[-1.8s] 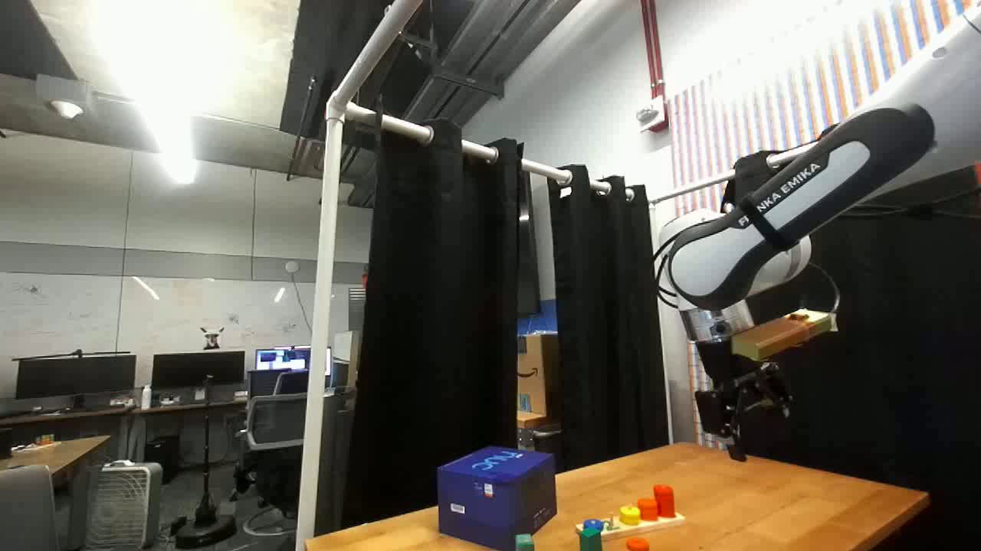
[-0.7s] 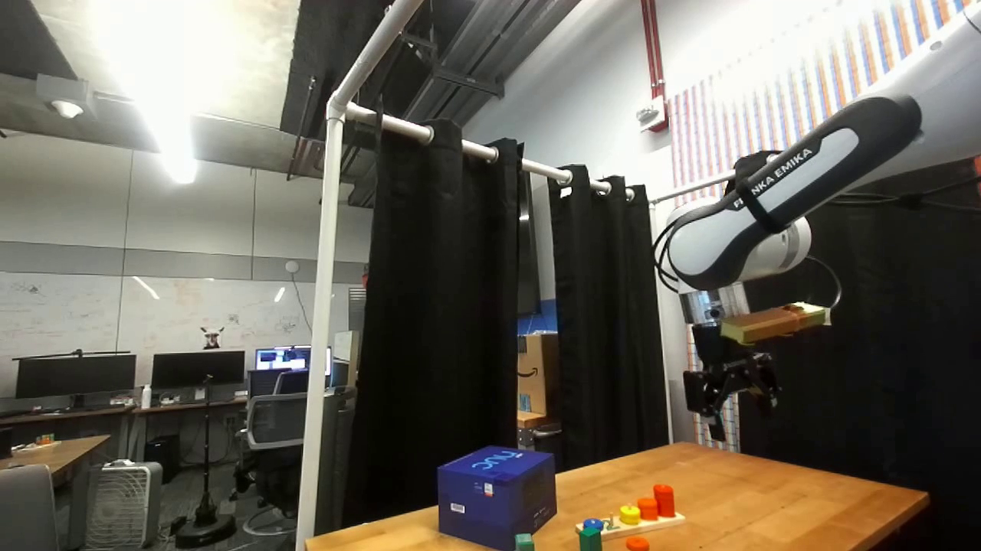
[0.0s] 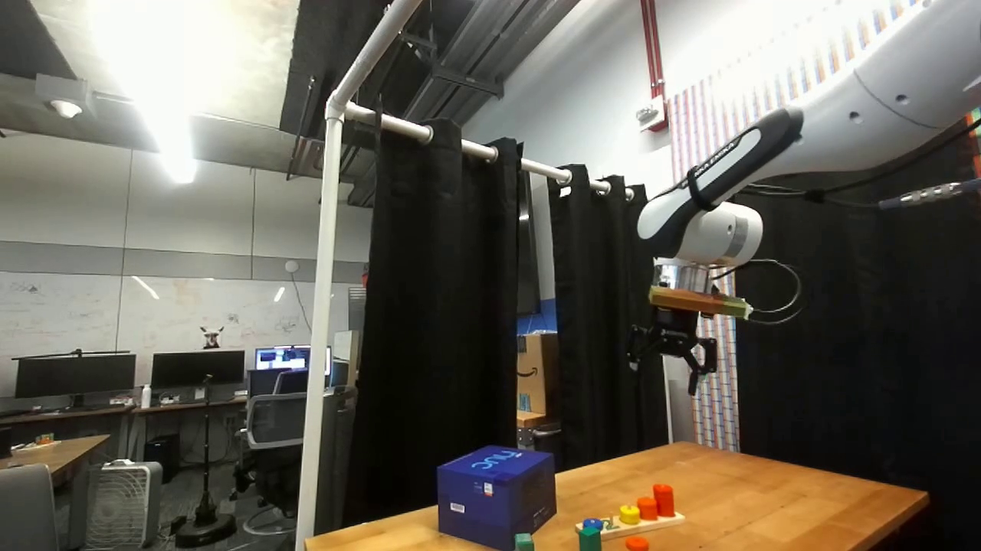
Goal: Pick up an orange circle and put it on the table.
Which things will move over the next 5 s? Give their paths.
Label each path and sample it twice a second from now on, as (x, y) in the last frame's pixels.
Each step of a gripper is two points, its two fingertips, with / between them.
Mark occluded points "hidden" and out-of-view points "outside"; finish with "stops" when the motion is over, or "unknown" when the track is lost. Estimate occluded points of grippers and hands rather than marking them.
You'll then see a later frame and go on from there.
gripper: (690, 394)/(639, 385) (668, 428)/(622, 415) (672, 457)/(629, 443) (672, 469)/(631, 454) (676, 482)/(637, 469) (682, 493)/(643, 479) (688, 492)/(649, 479) (688, 489)/(650, 477) (687, 494)/(649, 482) (677, 496)/(657, 490) (674, 495)/(658, 489)

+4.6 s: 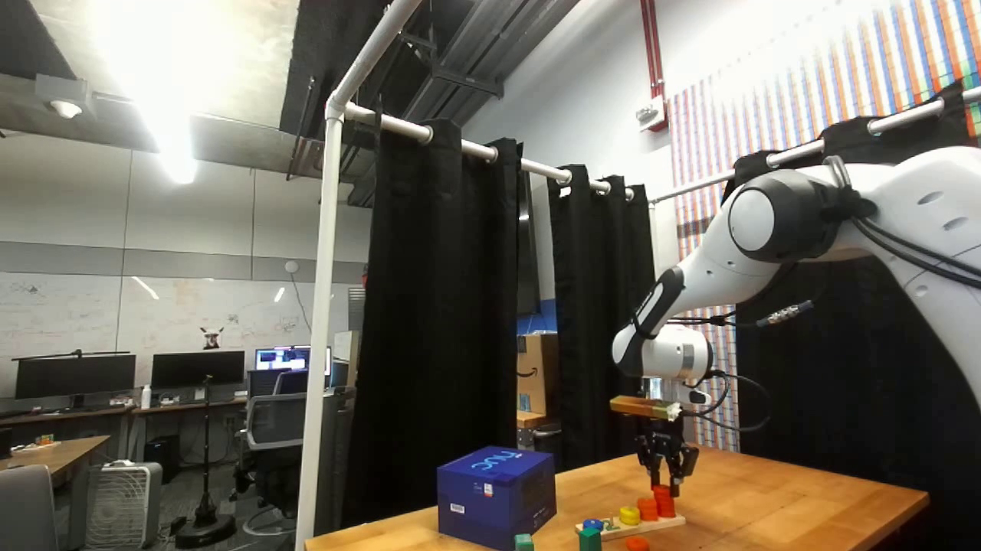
orange circular disc: (662, 490) (653, 474) (645, 459) (637, 451) (636, 470) (660, 511) (673, 545) hidden hidden hidden hidden
gripper: (675, 495)/(658, 490) (674, 494)/(657, 488) (674, 471)/(657, 467) (645, 450)/(625, 447) (650, 473)/(627, 472) (673, 515)/(651, 515) (683, 549)/outside outside (696, 523)/(654, 529) (718, 466)/(674, 471) (762, 418)/(733, 428)

